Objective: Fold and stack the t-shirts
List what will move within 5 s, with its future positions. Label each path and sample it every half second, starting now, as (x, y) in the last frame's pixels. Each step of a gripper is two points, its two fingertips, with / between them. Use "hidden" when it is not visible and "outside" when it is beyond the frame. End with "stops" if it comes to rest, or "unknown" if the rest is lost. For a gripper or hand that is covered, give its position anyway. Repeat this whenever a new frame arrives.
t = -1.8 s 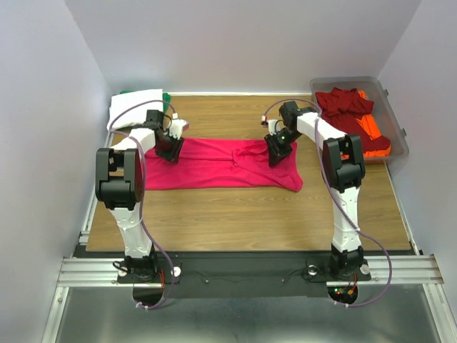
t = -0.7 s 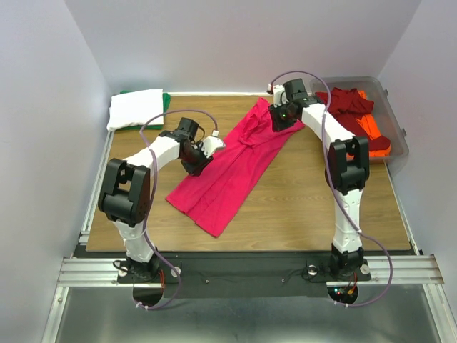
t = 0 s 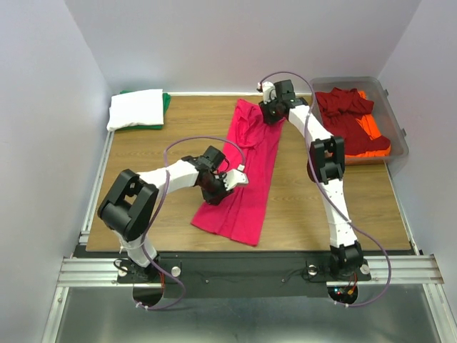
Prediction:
pink t-shirt: (244, 173) (248, 169) (251, 167) (252, 165) (254, 161) stops
robot's left gripper: (217, 200)/(218, 204) (234, 197)/(236, 202) (233, 190)/(235, 195) (230, 200)/(232, 204) (233, 200)/(235, 204) (215, 171)/(219, 175) (208, 166)/(212, 170) (208, 167)/(211, 170) stops
robot's right gripper: (265, 121)/(269, 119) (260, 115)/(268, 110) (264, 109)/(268, 108) (262, 134)/(263, 134) (257, 127)/(261, 126) (248, 116)/(250, 115) (243, 124)/(243, 124) (245, 121)/(245, 121) (243, 121)/(243, 121) (237, 124)/(237, 124) (233, 127)/(233, 127)

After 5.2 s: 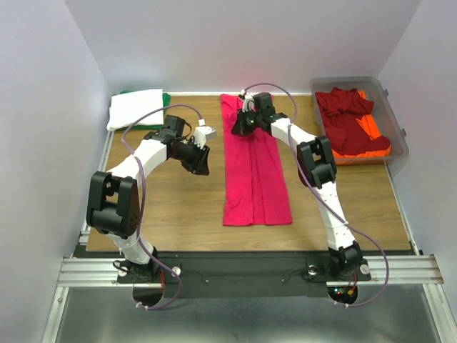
robot's left gripper: (206, 170)/(209, 173) (206, 171)/(209, 174) (216, 190)/(218, 196) (227, 230)/(224, 241) (231, 225)/(230, 236) (232, 223)/(230, 234) (234, 222)/(233, 233) (235, 225)/(235, 225) (233, 219)/(233, 219) (232, 194)/(232, 194) (233, 214)/(233, 214)
robot's right gripper: (231, 132)/(231, 132) (227, 125)/(228, 125) (265, 151)/(268, 148) (290, 213)/(292, 203) (289, 225)/(287, 216) (287, 226)/(286, 219) (285, 224)/(284, 220) (285, 220)/(285, 220) (283, 207)/(283, 207) (283, 188)/(283, 188) (285, 200)/(285, 200)

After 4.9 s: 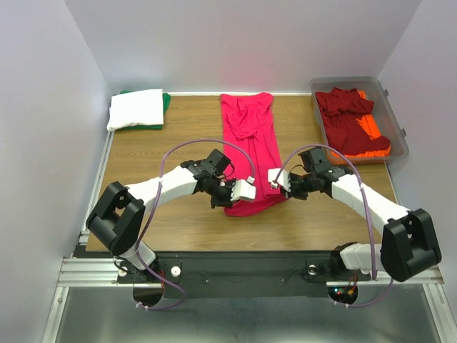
pink t-shirt: (252, 154) (253, 158) (253, 159) (252, 155) (252, 147) (252, 140) (252, 136) (251, 134) stops
robot's left gripper: (232, 207)/(232, 207) (234, 218)/(232, 227) (235, 221)/(233, 230) (230, 219)/(230, 219) (229, 177)/(229, 177) (227, 150)/(227, 150) (227, 143)/(227, 143) (226, 137)/(226, 137) (218, 128)/(220, 136) (228, 162)/(229, 171) (231, 166)/(233, 175)
robot's right gripper: (283, 194)/(283, 194) (286, 216)/(286, 216) (286, 217)/(286, 217) (283, 209)/(283, 209) (280, 171)/(280, 171) (274, 147)/(274, 147) (275, 137)/(275, 137) (274, 134)/(274, 134) (279, 135)/(281, 128) (280, 168)/(280, 161) (280, 168)/(280, 165)

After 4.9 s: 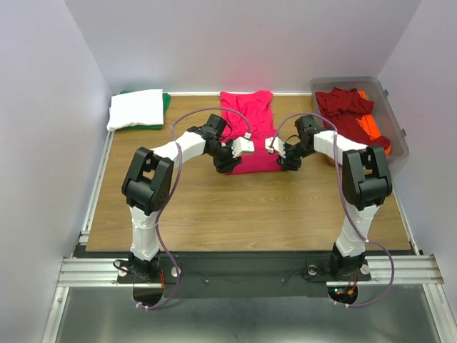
pink t-shirt: (251, 133) (250, 132) (251, 146) (252, 162) (253, 174) (252, 168) (251, 163) (251, 162) (249, 170) (241, 190) (241, 193)
robot's left gripper: (231, 163)/(232, 172) (232, 171)/(232, 174) (228, 174)/(228, 174) (225, 190)/(225, 190) (224, 193)/(224, 193) (228, 148)/(228, 148) (214, 132)/(219, 141) (226, 142)/(230, 147) (240, 176)/(241, 180) (228, 194)/(229, 200) (235, 162)/(235, 169)
robot's right gripper: (281, 170)/(280, 164) (279, 166)/(279, 166) (281, 168)/(281, 168) (286, 180)/(286, 180) (289, 185)/(289, 184) (283, 150)/(283, 150) (280, 147)/(284, 140) (274, 142)/(277, 138) (263, 157)/(265, 155) (261, 176)/(263, 173) (249, 154)/(251, 152)

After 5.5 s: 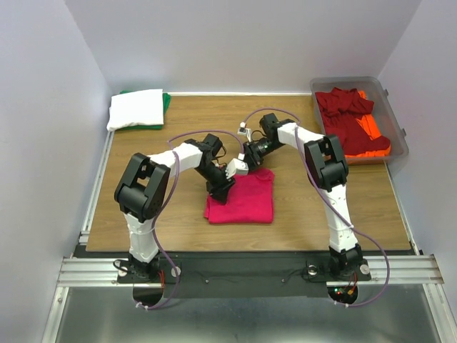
pink t-shirt: (240, 197) (240, 197) (240, 197) (240, 197) (240, 197) (239, 194) (239, 191) (238, 189) (238, 187) (241, 179) (243, 171)
robot's left gripper: (225, 198)/(226, 203) (240, 156)/(242, 166) (237, 167)/(238, 176) (238, 173)/(238, 178) (238, 177)/(238, 177) (239, 169)/(239, 169) (239, 163)/(239, 163) (237, 168)/(237, 169) (221, 145)/(224, 149) (224, 171)/(226, 171) (214, 152)/(215, 152)
robot's right gripper: (241, 175)/(242, 174) (241, 172)/(242, 171) (241, 172)/(242, 171) (242, 172)/(242, 171) (242, 172)/(242, 171) (242, 172)/(242, 171) (242, 173)/(242, 172) (247, 157)/(250, 155) (264, 149)/(267, 147) (253, 176)/(254, 176) (257, 153)/(260, 153)

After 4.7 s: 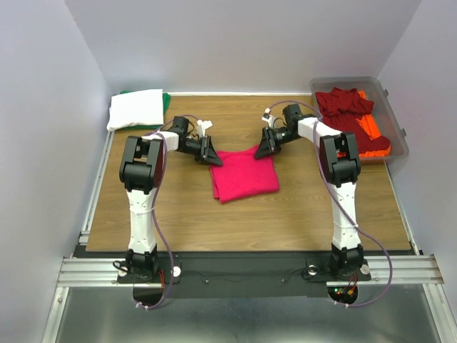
pink t-shirt: (243, 174) (243, 169) (244, 168) (246, 164) (240, 159) stops
robot's left gripper: (221, 164)/(222, 164) (223, 148)/(224, 148) (226, 181)/(227, 181) (230, 181)/(232, 181) (218, 178)/(219, 178) (165, 106)/(184, 113) (140, 135)/(156, 127) (141, 144)/(157, 137) (184, 171)/(196, 162) (206, 168)/(216, 155) (218, 160)/(226, 150)
robot's right gripper: (256, 159)/(257, 159) (258, 151)/(261, 151) (258, 179)/(260, 180) (254, 183)/(256, 183) (263, 180)/(265, 180) (240, 171)/(245, 161) (219, 193)/(222, 181) (219, 183)/(220, 180) (218, 176)/(218, 176) (217, 174)/(217, 174) (216, 168)/(216, 168)

